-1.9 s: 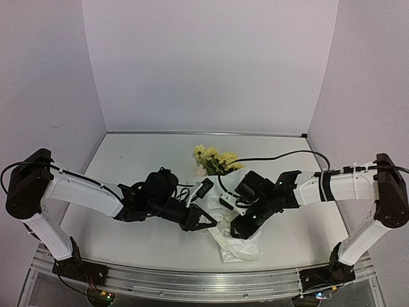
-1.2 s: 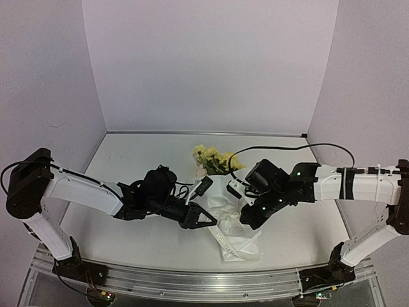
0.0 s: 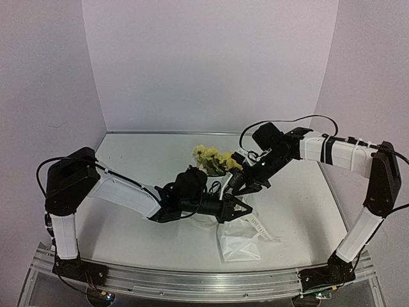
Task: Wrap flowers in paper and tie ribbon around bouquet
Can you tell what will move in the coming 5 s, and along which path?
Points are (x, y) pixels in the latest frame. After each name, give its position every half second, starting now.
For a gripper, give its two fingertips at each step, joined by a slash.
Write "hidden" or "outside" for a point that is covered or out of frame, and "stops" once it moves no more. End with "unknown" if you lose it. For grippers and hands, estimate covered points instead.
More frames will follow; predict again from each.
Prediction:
left gripper: (251, 212)/(252, 209) (255, 219)/(256, 216) (242, 240)/(243, 237) (247, 246)/(247, 239) (263, 252)/(261, 238) (255, 238)/(252, 222) (228, 207)/(224, 194) (228, 212)/(226, 198) (231, 212)/(229, 200) (226, 212)/(226, 205) (222, 213)/(222, 210)
right gripper: (233, 195)/(233, 193) (237, 200)/(236, 197) (241, 207)/(240, 204) (240, 209)/(239, 206) (240, 209)/(239, 206) (239, 209)/(239, 207) (239, 211)/(238, 208) (237, 213)/(236, 209) (237, 213)/(236, 210) (245, 215)/(245, 209) (249, 218)/(248, 212)

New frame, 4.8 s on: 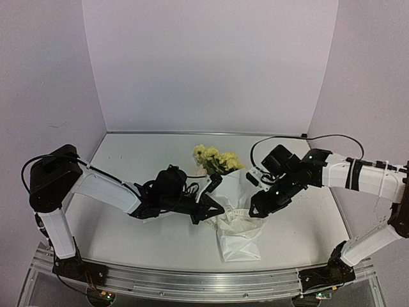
left gripper: (224, 212)/(224, 209) (218, 214)/(218, 211) (212, 215)/(212, 212) (212, 214)/(212, 211) (212, 214)/(212, 210) stops
right gripper: (251, 216)/(251, 209) (245, 223)/(244, 216) (239, 230)/(238, 223) (234, 234)/(233, 228) (230, 237)/(229, 233) (228, 240)/(227, 237) (236, 238)/(235, 235) (229, 239)/(227, 236) (227, 239)/(226, 236) (227, 241)/(226, 238) (234, 236)/(233, 233)

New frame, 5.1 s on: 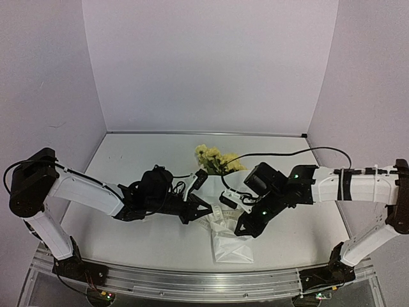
cream printed ribbon: (216, 220) (218, 221) (222, 223) (226, 224) stops
left gripper: (213, 212)/(212, 207) (214, 215)/(213, 211) (219, 230)/(219, 226) (223, 244)/(224, 241) (218, 246)/(220, 242) (207, 240)/(205, 233) (208, 214)/(203, 207) (226, 231)/(223, 223) (224, 215)/(220, 208) (231, 210)/(229, 206) (227, 208)/(225, 202)
right gripper: (236, 235)/(235, 232) (254, 237)/(252, 234) (249, 233)/(247, 229) (243, 229)/(242, 225) (236, 228)/(235, 224) (236, 228)/(235, 224) (236, 228)/(235, 224) (236, 228)/(235, 224) (239, 227)/(237, 222) stops

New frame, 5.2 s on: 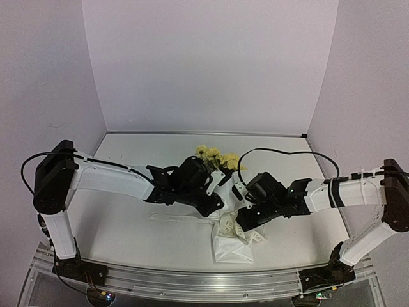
left gripper: (224, 206)/(220, 199) (224, 215)/(222, 209) (234, 222)/(229, 217) (233, 220)/(228, 216) (230, 216)/(227, 211) (228, 211)/(226, 207) (227, 211)/(226, 208) (229, 217)/(229, 214) (227, 217)/(226, 213) (222, 208)/(221, 205) (224, 206)/(222, 203)
right gripper: (238, 225)/(236, 219) (238, 224)/(236, 219) (237, 222)/(234, 215) (236, 221)/(233, 214) (235, 219)/(233, 213) (234, 217)/(232, 212) (234, 217)/(232, 213) (234, 216)/(232, 211) (232, 215)/(230, 209) (229, 215)/(227, 209) (228, 214)/(226, 209)

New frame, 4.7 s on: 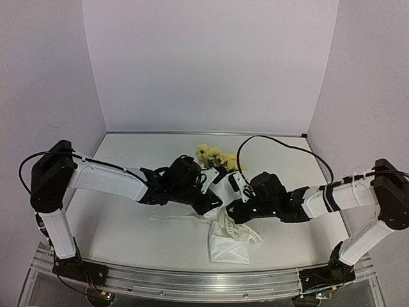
left gripper: (222, 204)/(221, 201) (225, 209)/(224, 205) (225, 211)/(224, 207) (225, 213)/(225, 210) (225, 215)/(225, 212) (222, 213)/(222, 210) (223, 212)/(220, 205) (223, 213)/(220, 204) (221, 214)/(220, 207) stops
right gripper: (228, 214)/(226, 208) (228, 215)/(226, 209) (229, 214)/(227, 208) (230, 214)/(229, 207) (231, 214)/(230, 207) (228, 215)/(228, 208) (227, 216)/(228, 208) (227, 217)/(228, 208) (226, 217)/(226, 209) (226, 219)/(227, 213) (230, 226)/(230, 222)

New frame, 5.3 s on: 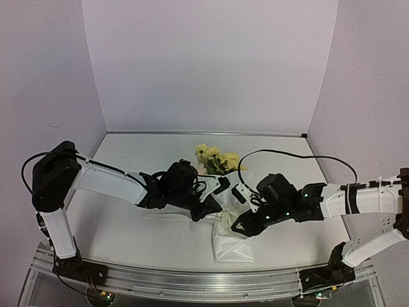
cream printed ribbon: (221, 221) (220, 221) (219, 220) (218, 220) (215, 218) (211, 217) (209, 217) (208, 217) (207, 216) (205, 216) (203, 216)
left gripper: (222, 210)/(221, 208) (221, 210)/(221, 207) (221, 210)/(220, 206) (218, 208)/(218, 205) (210, 207)/(209, 204) (199, 211)/(199, 209) (191, 212)/(191, 209) (184, 210)/(184, 207) (178, 208)/(178, 205) (171, 207)/(171, 204) (162, 207)/(162, 204)
right gripper: (233, 230)/(231, 227) (238, 229)/(236, 226) (242, 229)/(241, 225) (244, 232)/(243, 227) (249, 234)/(248, 227) (250, 230)/(247, 224) (248, 229)/(245, 223) (250, 228)/(247, 222) (251, 228)/(248, 222) (252, 229)/(250, 222) (253, 232)/(251, 223)

